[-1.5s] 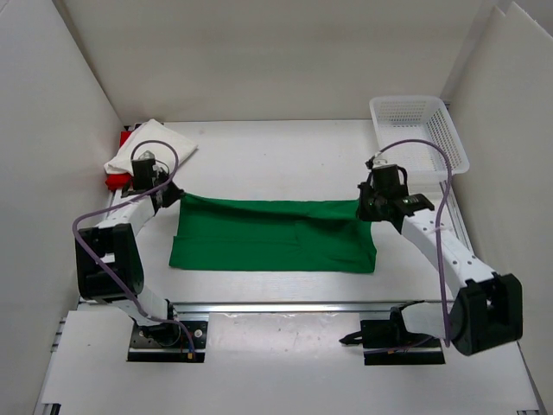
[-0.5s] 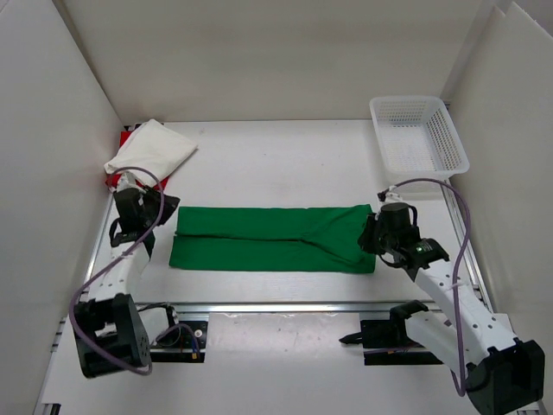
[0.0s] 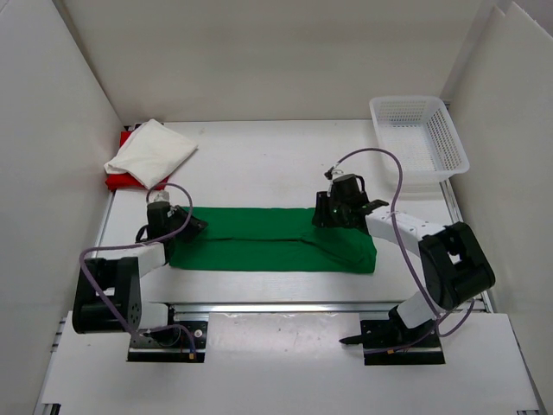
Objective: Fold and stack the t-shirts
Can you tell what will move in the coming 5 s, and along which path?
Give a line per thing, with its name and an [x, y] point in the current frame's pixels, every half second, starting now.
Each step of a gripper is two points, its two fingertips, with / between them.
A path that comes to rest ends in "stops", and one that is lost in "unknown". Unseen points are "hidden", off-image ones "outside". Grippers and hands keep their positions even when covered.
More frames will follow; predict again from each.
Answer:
green t-shirt: [274, 239] [274, 239] [274, 239] [274, 239] [274, 239] [266, 227] [261, 201] [261, 195] [262, 196] [277, 198] [296, 200]
robot's left gripper: [205, 223]/[206, 223] [219, 217]/[219, 217] [223, 220]/[223, 220] [227, 218]/[228, 217] [215, 231]/[215, 230] [229, 208]/[231, 207] [245, 226]/[245, 226] [234, 226]/[234, 226] [231, 224]/[231, 224] [243, 237]/[243, 237] [243, 269]/[251, 269]
robot's right gripper: [312, 222]/[321, 222] [315, 229]/[317, 229] [300, 248]/[304, 248] [316, 241]/[319, 241] [332, 257]/[336, 258] [324, 220]/[326, 221] [291, 160]/[293, 160] [274, 195]/[281, 193] [252, 229]/[259, 230] [307, 225]/[310, 226] [326, 265]/[333, 266]

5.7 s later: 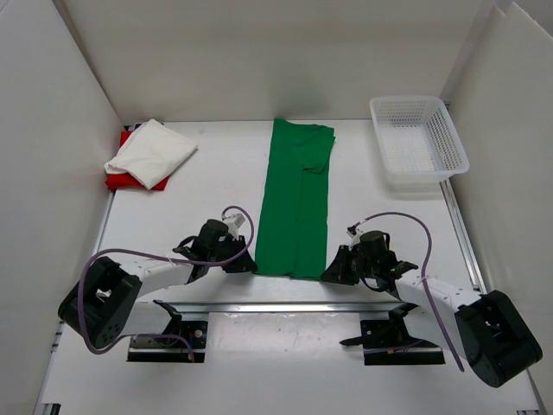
green t-shirt: [296, 200] [293, 210] [292, 206] [293, 190] [293, 185] [293, 184] [292, 186] [290, 193] stops
robot's left gripper: [256, 267]/[257, 267] [255, 284]/[255, 284] [262, 223]/[262, 223] [261, 193]/[261, 193] [259, 190]/[261, 189] [277, 194]/[279, 193] [274, 228]/[275, 227] [273, 218]/[274, 218] [263, 197]/[263, 196] [259, 205]/[260, 204] [247, 235]/[254, 233]
robot's right gripper: [320, 277]/[322, 278] [318, 293]/[320, 293] [331, 231]/[332, 232] [324, 194]/[325, 195] [325, 190]/[328, 192] [304, 183]/[306, 183] [290, 192]/[292, 192] [311, 195]/[313, 195] [320, 234]/[321, 234] [315, 229]/[317, 230] [314, 239]/[318, 240]

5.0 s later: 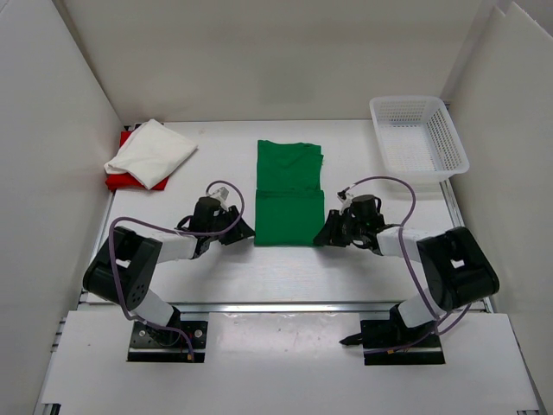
green t-shirt: [289, 194] [289, 197] [289, 200] [284, 223] [283, 205] [284, 199] stops
robot's left gripper: [247, 235]/[254, 233] [253, 238]/[259, 237] [258, 245]/[258, 245] [246, 269]/[246, 269] [248, 183]/[248, 183] [246, 168]/[251, 164] [270, 172]/[274, 170] [260, 172]/[267, 166] [262, 181]/[265, 179] [255, 220]/[259, 218] [233, 202]/[246, 196]
robot's right gripper: [314, 240]/[317, 240] [319, 241]/[326, 243] [319, 248]/[321, 248] [321, 272]/[323, 272] [316, 178]/[318, 178] [313, 162]/[322, 166] [307, 205]/[308, 206] [310, 216]/[312, 216] [304, 194]/[306, 194] [310, 180]/[311, 181] [306, 174]/[315, 177]

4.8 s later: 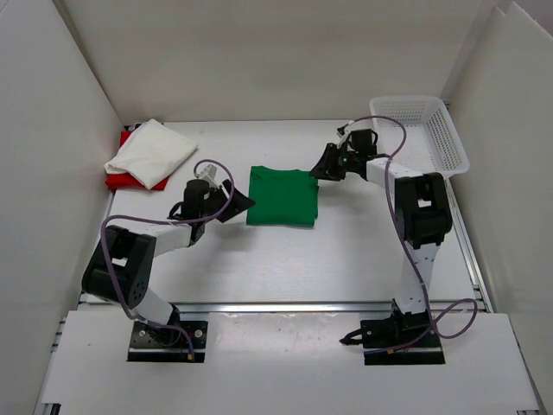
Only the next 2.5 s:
green t-shirt: [283, 197] [282, 197] [300, 194] [251, 181] [200, 169] [155, 157]
robot's left gripper: [242, 209]/[253, 202] [245, 198]/[259, 192] [281, 182]/[281, 182] [207, 111]/[208, 111] [140, 186]/[146, 165] [245, 211]/[266, 208]
robot's right gripper: [308, 174]/[314, 177] [305, 200]/[314, 202] [311, 220]/[319, 220] [318, 236]/[325, 237] [305, 254]/[321, 253] [303, 261]/[324, 261]

